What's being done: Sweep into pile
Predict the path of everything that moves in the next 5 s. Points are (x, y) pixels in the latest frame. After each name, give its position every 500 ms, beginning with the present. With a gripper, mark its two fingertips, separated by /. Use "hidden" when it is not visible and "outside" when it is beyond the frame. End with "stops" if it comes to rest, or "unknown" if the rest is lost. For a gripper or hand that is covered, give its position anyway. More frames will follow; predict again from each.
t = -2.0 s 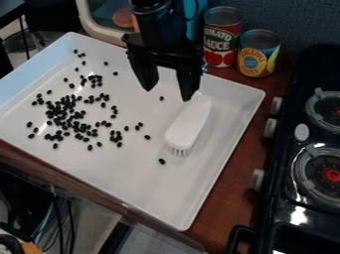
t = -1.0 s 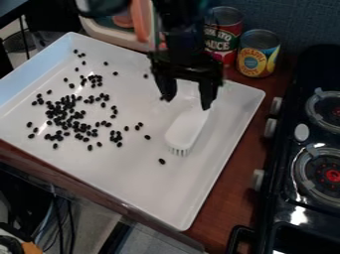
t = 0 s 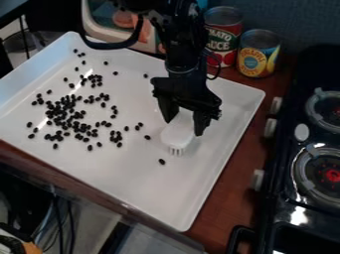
white scrub brush: (184, 126) (178, 122) (173, 117) (168, 103) (153, 89) (134, 75) (118, 69) (107, 70) (101, 75) (94, 80) (87, 83)
white plastic tray: (126, 121) (126, 121) (126, 121) (127, 118) (131, 116) (141, 109) stops
black beans: (80, 113) (80, 113) (80, 113) (81, 111) (84, 110) (92, 106) (93, 106) (92, 106) stops
black robot gripper: (168, 123)/(198, 136) (162, 119)/(192, 131) (158, 115)/(188, 125) (153, 102)/(183, 110) (139, 89)/(167, 96) (120, 75)/(147, 80) (105, 72)/(132, 72) (95, 76)/(122, 71) (89, 83)/(115, 72) (82, 89)/(107, 74) (74, 91)/(99, 75)

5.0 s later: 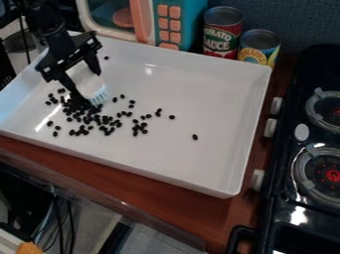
white scrub brush: (87, 83) (116, 70) (174, 93) (199, 119) (212, 123) (217, 126) (216, 120) (187, 116) (159, 110) (136, 102) (121, 95)
black robot gripper: (74, 91)/(99, 75) (103, 80)/(128, 62) (158, 98)/(191, 88) (183, 124)/(218, 119) (195, 128)/(231, 125) (201, 130)/(235, 129) (200, 124)/(234, 123) (172, 119)/(205, 118) (144, 113)/(176, 112) (122, 105)/(153, 102) (108, 100)/(138, 96)

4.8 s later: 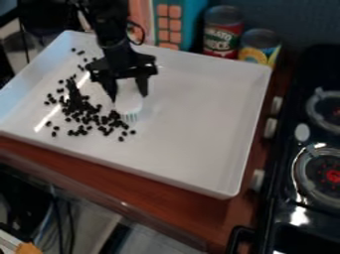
white scrub brush: (127, 95) (112, 94) (109, 97) (125, 107) (142, 117) (150, 123) (146, 123) (129, 113) (111, 100) (98, 90) (107, 92)
black beans: (86, 106) (83, 106) (82, 106) (82, 106) (81, 106) (81, 106) (80, 106) (78, 105) (74, 103) stops
black robot gripper: (114, 101)/(144, 97) (98, 99)/(128, 95) (94, 101)/(125, 99) (110, 108)/(142, 109) (126, 115)/(159, 120) (137, 119)/(168, 129) (135, 116)/(163, 130) (117, 106)/(146, 118) (98, 94)/(127, 104) (84, 86)/(114, 94) (92, 89)/(125, 96)

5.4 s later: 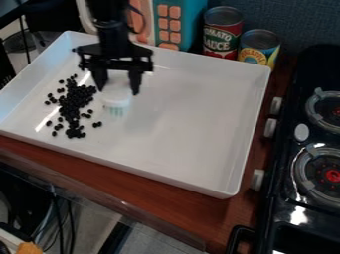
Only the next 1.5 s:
white scrub brush: (117, 89) (157, 104) (160, 101) (164, 97)
black robot gripper: (101, 91)/(135, 95) (140, 104)/(173, 106) (143, 95)/(179, 95) (146, 87)/(184, 85)

